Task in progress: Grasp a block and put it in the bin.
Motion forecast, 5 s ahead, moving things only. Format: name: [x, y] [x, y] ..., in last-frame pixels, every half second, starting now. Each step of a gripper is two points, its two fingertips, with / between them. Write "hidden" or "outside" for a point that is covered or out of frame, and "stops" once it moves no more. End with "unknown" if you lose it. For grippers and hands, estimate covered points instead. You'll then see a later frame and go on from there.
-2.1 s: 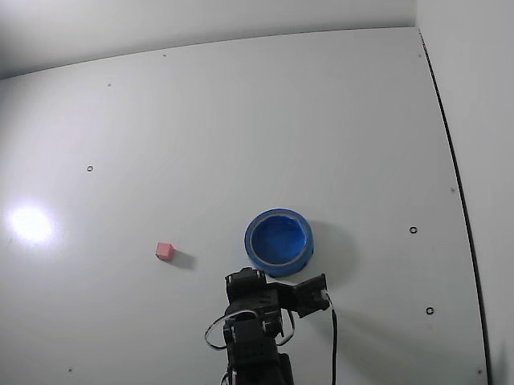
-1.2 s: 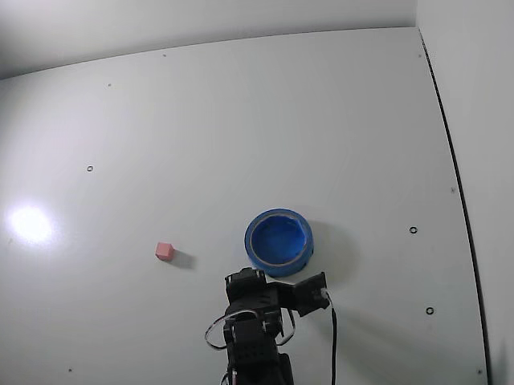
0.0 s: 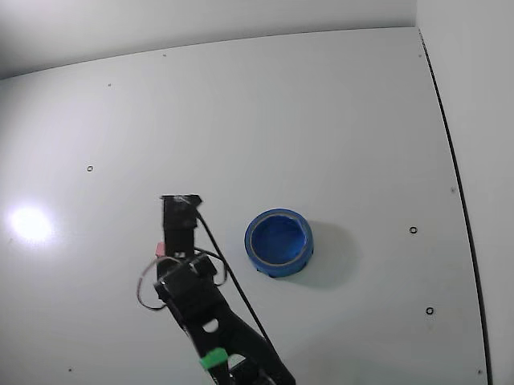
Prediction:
gripper: [181, 267]/[176, 285] [155, 241]/[150, 269] [149, 233]/[144, 259] [154, 239]/[149, 264] [174, 229]/[169, 253] [174, 229]/[170, 251] [173, 229]/[173, 229] [182, 244]/[178, 264] [187, 253]/[184, 272] [179, 239]/[176, 258] [179, 239]/[176, 256]

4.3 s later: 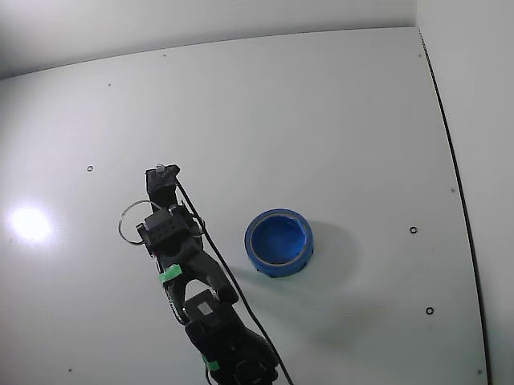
gripper: [181, 242]/[178, 262] [179, 239]/[176, 258] [180, 240]/[179, 250] [190, 234]/[188, 243] [261, 159]/[254, 166] [277, 222]/[270, 229] [278, 217]/[266, 230] [268, 178]/[265, 179] [271, 220]/[271, 220] [278, 263]/[278, 263] [259, 264]/[259, 264]

